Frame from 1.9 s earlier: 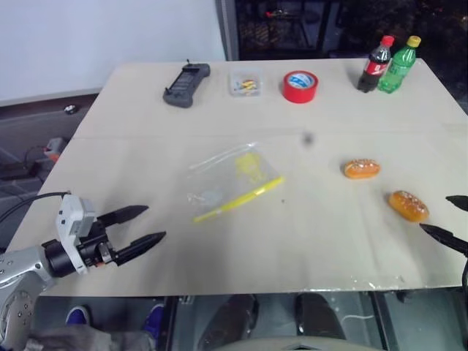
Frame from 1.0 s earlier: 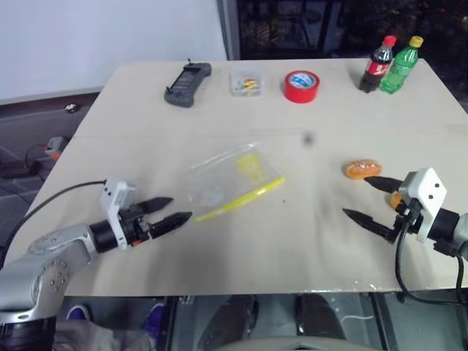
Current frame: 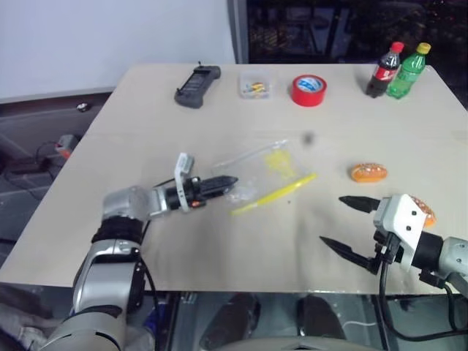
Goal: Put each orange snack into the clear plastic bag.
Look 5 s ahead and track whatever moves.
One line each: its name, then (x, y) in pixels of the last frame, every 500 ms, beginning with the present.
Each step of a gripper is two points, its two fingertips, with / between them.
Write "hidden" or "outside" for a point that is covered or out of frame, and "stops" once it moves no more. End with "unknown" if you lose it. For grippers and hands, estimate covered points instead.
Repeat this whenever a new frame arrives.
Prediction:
clear plastic bag with yellow zipper: (263, 176) (272, 172) (281, 168) (278, 163) (276, 156) (279, 133) (274, 137) (274, 132) (282, 139) (276, 146) (271, 149)
small orange bread roll: (369, 173) (365, 171) (361, 170) (359, 170) (353, 167) (351, 167) (348, 165) stops
large orange bread roll: (416, 210) (411, 208) (407, 207) (405, 206) (399, 202) hidden hidden (398, 199) hidden hidden hidden
left gripper: (238, 179)/(234, 186) (252, 172)/(249, 177) (266, 165)/(263, 168) (265, 159)/(262, 162) (254, 156)/(252, 159) (263, 165)/(244, 136) (284, 163)/(268, 136) (278, 155)/(272, 148) (259, 144)/(256, 139) (253, 156)/(250, 151) (252, 161)/(248, 156)
right gripper: (320, 236)/(339, 198) (313, 218)/(332, 184) (306, 200)/(325, 170) (295, 186)/(306, 161) (298, 157)/(301, 151) (300, 132)/(303, 127) (291, 135)/(294, 130) (290, 135)/(293, 131) (313, 141)/(316, 136) (292, 148)/(295, 145) (277, 151)/(280, 149)

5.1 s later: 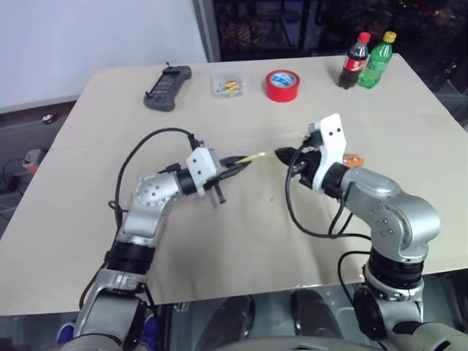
clear plastic bag with yellow zipper: (271, 149) (267, 152) (250, 156) (238, 147) (252, 161) (289, 159) (285, 159) (284, 163) (282, 167) (285, 165) (285, 163)
left gripper: (252, 161)/(248, 156) (252, 167)/(248, 163) (252, 184)/(248, 178) (253, 186)/(248, 180) (254, 180)/(249, 174) (260, 173)/(255, 167) (257, 177)/(252, 170) (256, 178)/(252, 172) (255, 180)/(252, 173) (255, 175)/(251, 168) (255, 173)/(251, 167)
right gripper: (275, 151)/(278, 149) (272, 156)/(275, 154) (271, 161)/(274, 159) (263, 157)/(265, 154) (274, 166)/(277, 165) (291, 169)/(309, 151) (297, 161)/(313, 139) (301, 167)/(314, 145) (304, 174)/(316, 151) (312, 173)/(326, 154) (309, 175)/(313, 173)

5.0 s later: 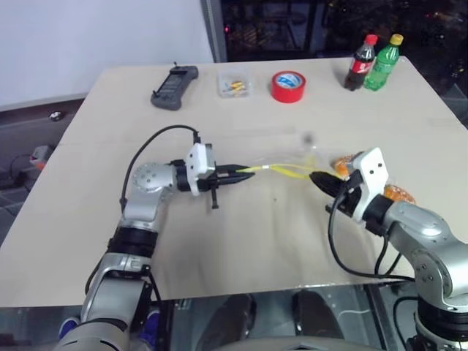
clear plastic bag with yellow zipper: (285, 163) (276, 168) (270, 168) (267, 164) (268, 148) (266, 143) stops
small orange bread roll: (350, 165) (349, 165) (347, 164) (347, 163) (350, 165) (348, 164) (348, 165) hidden (346, 152) (298, 140) (288, 140)
left gripper: (255, 173)/(251, 167) (258, 185)/(254, 178) (256, 185)/(251, 178) (255, 180)/(251, 174) (250, 166)/(247, 161) (248, 161)/(244, 156) (245, 159)/(241, 155) (245, 158)/(241, 154) (245, 159)/(241, 155) (247, 156)/(243, 153) (251, 161)/(246, 157)
right gripper: (309, 175)/(313, 173) (292, 169)/(296, 167) (286, 179)/(295, 159) (291, 183)/(306, 148) (335, 172)/(361, 144) (346, 168)/(376, 152) (327, 163)/(354, 151) (330, 158)/(359, 156) (338, 151)/(352, 148) (290, 139)/(308, 136) (281, 139)/(294, 136)

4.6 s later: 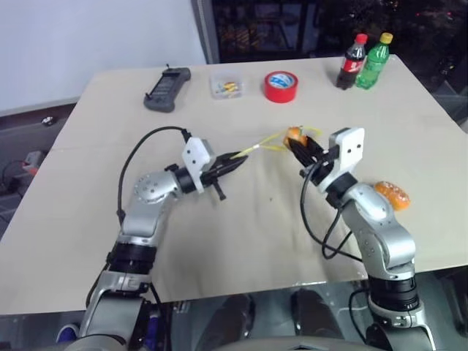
clear plastic bag with yellow zipper: (267, 140) (263, 142) (259, 145) (257, 152) (258, 155) (259, 157) (258, 158) (259, 159) (256, 160) (252, 163) (241, 166)
small orange bread roll: (296, 139) (286, 140) (276, 142) (273, 149) (277, 163) (278, 166) (277, 168) (279, 170) (277, 170) (275, 170) (266, 169)
large orange bread roll: (390, 195) (390, 195) (390, 195) (390, 195) (393, 197) (397, 199) (398, 200) (394, 202) (370, 192) (314, 182) (272, 184)
left gripper: (248, 156)/(244, 152) (252, 162)/(247, 158) (255, 168)/(250, 163) (252, 169)/(247, 164) (246, 163)/(241, 159) (244, 167)/(239, 162) (243, 167)/(238, 162) (242, 166)/(237, 162) (241, 167)/(235, 163) (237, 172)/(232, 169) (234, 183)/(228, 179)
right gripper: (288, 138)/(306, 136) (279, 139)/(291, 136) (270, 142)/(280, 136) (272, 155)/(290, 139) (317, 173)/(343, 154) (395, 201)/(421, 184) (390, 199)/(407, 190) (375, 198)/(399, 185) (355, 197)/(378, 187) (307, 187)/(322, 178) (267, 191)/(281, 180)

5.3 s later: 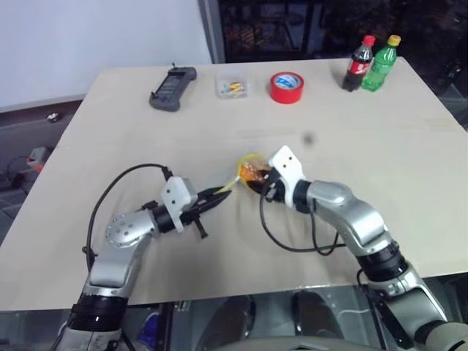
clear plastic bag with yellow zipper: (230, 167) (229, 166) (228, 169) (229, 169) (230, 169) (230, 169) (228, 171) (219, 180) (214, 179) (223, 172) (224, 167)
small orange bread roll: (257, 166) (255, 168) (255, 169) (257, 168) (259, 170) (259, 169) (256, 168) (246, 168) (237, 170) stops
large orange bread roll: (253, 175) (268, 188) (293, 198) (308, 214) (312, 217) (301, 212) (259, 185) (245, 175) (226, 178) (225, 170) (222, 167)
left gripper: (232, 191)/(226, 187) (231, 185)/(225, 182) (221, 190)/(215, 186) (219, 190)/(214, 186) (220, 186)/(214, 182) (219, 185)/(214, 182) (222, 188)/(216, 184) (218, 209)/(213, 204) (215, 203)/(209, 199) (203, 180)/(196, 177) (198, 172)/(192, 170)
right gripper: (246, 182)/(260, 170) (255, 186)/(269, 169) (278, 191)/(284, 182) (292, 210)/(301, 193) (306, 219)/(316, 200) (299, 215)/(307, 205) (257, 188)/(265, 179) (246, 181)/(254, 172) (232, 186)/(240, 174) (247, 182)/(258, 161) (257, 181)/(264, 161)

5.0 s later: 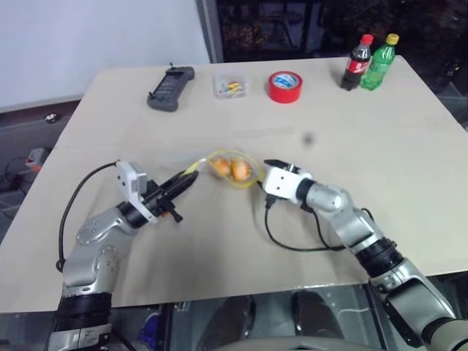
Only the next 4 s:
clear plastic bag with yellow zipper: (224, 167) (227, 157) (241, 156) (255, 154) (260, 153) (263, 152) (263, 153) (263, 151) (275, 134)
small orange bread roll: (240, 170) (249, 158) (268, 160) (286, 161) hidden hidden hidden (288, 157) (298, 139)
large orange bread roll: (222, 167) (230, 157) (251, 159) (271, 161) hidden hidden hidden (273, 154) (282, 144)
left gripper: (198, 172)/(192, 170) (202, 157)/(196, 155) (219, 156)/(214, 153) (236, 154)/(233, 150) (241, 157)/(237, 153) (242, 159)/(238, 155) (241, 160)/(238, 156) (236, 144)/(233, 139) (240, 112)/(236, 108)
right gripper: (257, 181)/(264, 161) (263, 162)/(265, 158) (270, 166)/(274, 153) (276, 170)/(283, 148) (260, 169)/(265, 149) (251, 165)/(254, 151) (247, 160)/(249, 155) (288, 152)/(290, 147) (328, 111)/(331, 105)

